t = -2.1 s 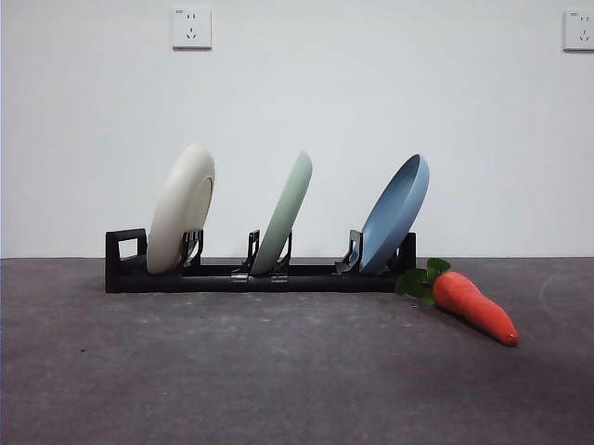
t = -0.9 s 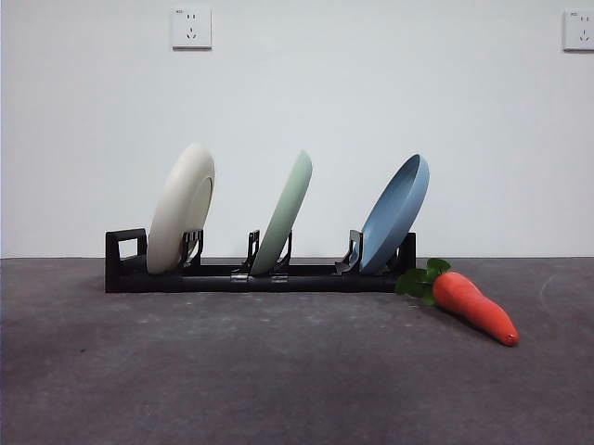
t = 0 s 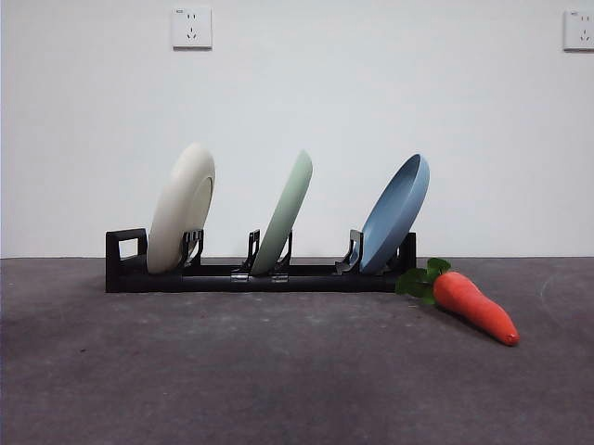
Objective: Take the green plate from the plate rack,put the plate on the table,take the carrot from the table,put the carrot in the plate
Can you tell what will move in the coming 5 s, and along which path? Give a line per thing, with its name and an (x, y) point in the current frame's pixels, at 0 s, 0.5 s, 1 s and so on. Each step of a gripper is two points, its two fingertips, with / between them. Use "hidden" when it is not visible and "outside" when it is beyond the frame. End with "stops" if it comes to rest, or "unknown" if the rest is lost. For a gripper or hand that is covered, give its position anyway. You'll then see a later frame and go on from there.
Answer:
green plate: (282, 212) (282, 212) (282, 212) (282, 212) (286, 199) (292, 177) (266, 70) (269, 140) (292, 279) (293, 319) (294, 323)
left gripper: outside (177, 12)/(225, 2) (272, 124)/(328, 102) (281, 177)/(329, 165) (292, 172)/(323, 166) (306, 144)/(316, 142) outside (302, 128)/(302, 111) (321, 313)/(314, 275) (318, 344)/(311, 298) outside

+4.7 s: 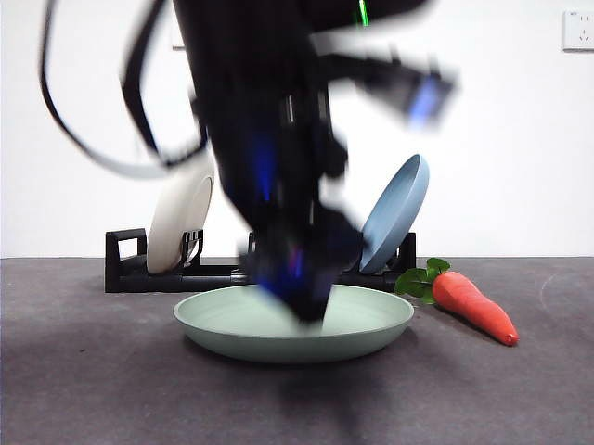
orange carrot with green leaves: (462, 301) (462, 301) (462, 301) (468, 301) (417, 234) (320, 282) (292, 304) stops
right gripper: outside (457, 193)/(532, 232) (418, 284)/(491, 286) (438, 304)/(481, 299) (392, 242)/(428, 238) (297, 293)/(337, 288) (256, 265)/(328, 277) (364, 85)/(456, 146) outside outside outside

